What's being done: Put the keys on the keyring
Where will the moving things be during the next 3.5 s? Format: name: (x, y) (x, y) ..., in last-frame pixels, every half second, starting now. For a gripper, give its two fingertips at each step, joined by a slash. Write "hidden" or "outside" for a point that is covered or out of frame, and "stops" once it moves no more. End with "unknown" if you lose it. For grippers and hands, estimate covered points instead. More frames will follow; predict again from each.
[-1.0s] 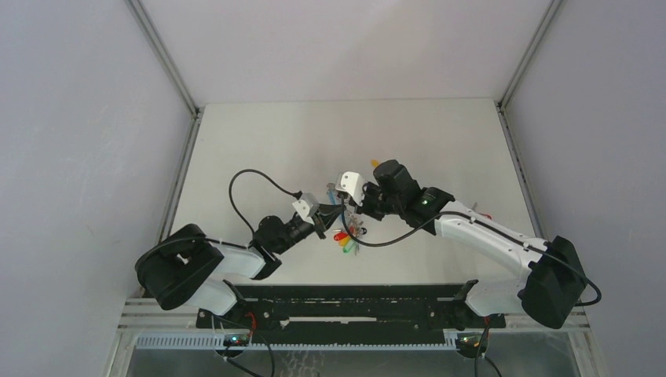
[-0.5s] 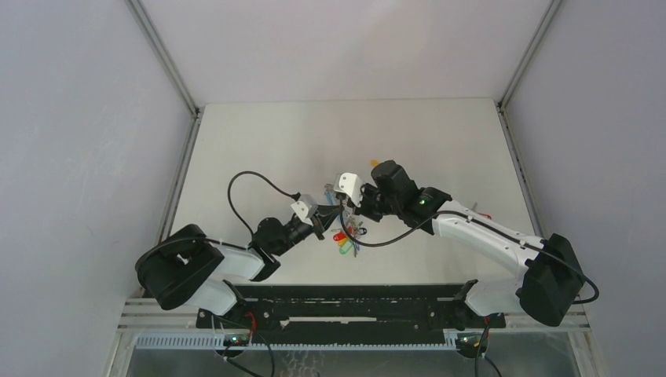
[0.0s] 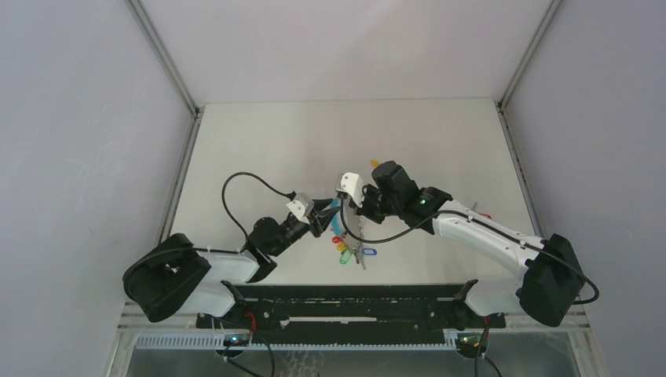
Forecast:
large keyring with blue handle and tagged keys: (350, 228) (348, 227) (351, 227) (362, 229) stops
robot's left gripper: (333, 199)/(339, 205) (320, 198)/(331, 207) (294, 202)/(311, 207) (264, 207)/(289, 206) (227, 207)/(255, 203) (198, 215)/(228, 213) (202, 215)/(234, 214) (203, 216)/(235, 215)
robot's right gripper: (357, 210)/(357, 209) (357, 206)/(357, 206) (378, 218)/(378, 217) (386, 227)/(391, 225) (385, 225)/(412, 213) (439, 223)/(469, 214) (448, 223)/(480, 218) (451, 222)/(484, 219)

